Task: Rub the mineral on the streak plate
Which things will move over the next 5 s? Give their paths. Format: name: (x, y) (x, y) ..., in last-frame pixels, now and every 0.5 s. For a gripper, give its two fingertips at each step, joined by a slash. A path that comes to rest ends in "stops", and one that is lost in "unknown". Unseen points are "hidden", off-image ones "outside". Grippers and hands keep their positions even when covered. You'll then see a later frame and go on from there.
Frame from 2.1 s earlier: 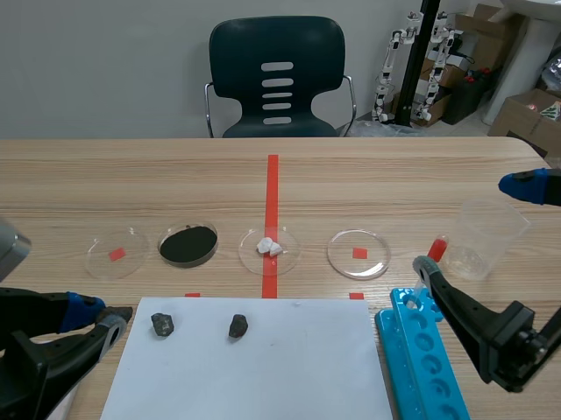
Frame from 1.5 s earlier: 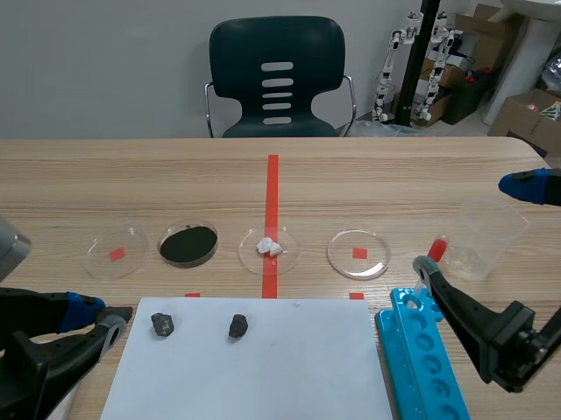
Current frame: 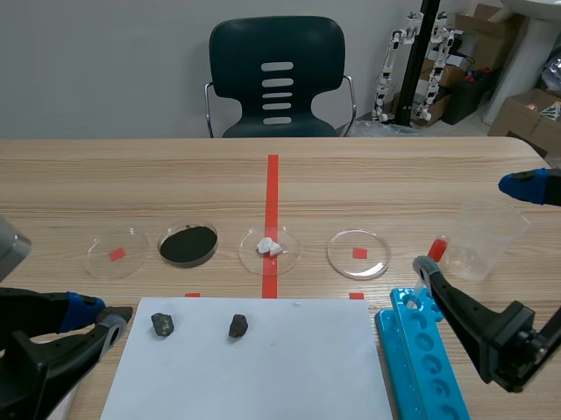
dark mineral rock: (115, 316) (113, 320) (108, 317) (93, 296) hidden hidden hidden hidden hidden hidden hidden
robot's left gripper: (101, 313)/(111, 322) (101, 313)/(111, 322) (98, 319)/(109, 325) (73, 300)/(83, 303) (60, 327)/(71, 328) (58, 344)/(68, 344) (64, 349)/(75, 349) (27, 352)/(38, 352) (43, 354)/(54, 354) (53, 354)/(63, 355) (17, 357)/(29, 358)

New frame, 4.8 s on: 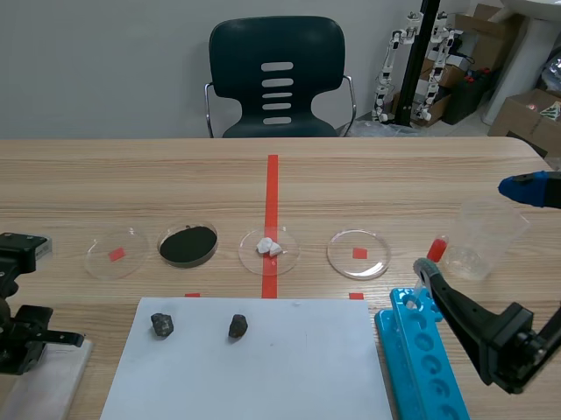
dark mineral rock: hidden hidden hidden hidden hidden hidden hidden (139, 238) (165, 269) (165, 272) (164, 277)
robot's left gripper: (26, 356)/(38, 356) (34, 357)/(45, 358) (76, 359)/(86, 360) (15, 357)/(27, 358) (44, 356)/(55, 356) (73, 353)/(83, 353) (98, 277)/(107, 278) (128, 241)/(138, 244) (150, 269)/(161, 276) (152, 272)/(163, 280) (151, 278)/(162, 286)

